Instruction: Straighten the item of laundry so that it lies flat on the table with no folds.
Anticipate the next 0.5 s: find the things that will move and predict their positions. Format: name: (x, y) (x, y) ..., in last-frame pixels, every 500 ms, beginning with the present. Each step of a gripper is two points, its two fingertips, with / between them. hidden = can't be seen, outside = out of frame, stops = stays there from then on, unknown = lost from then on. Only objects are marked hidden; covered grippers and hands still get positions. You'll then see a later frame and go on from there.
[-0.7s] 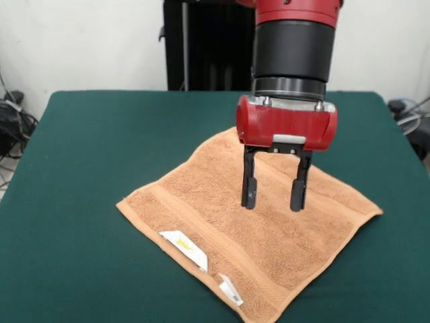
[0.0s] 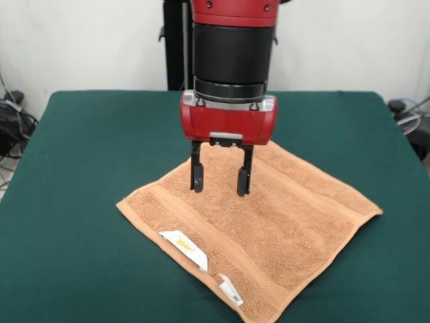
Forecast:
gripper: (239, 194)/(205, 192) (249, 195)/(215, 194)

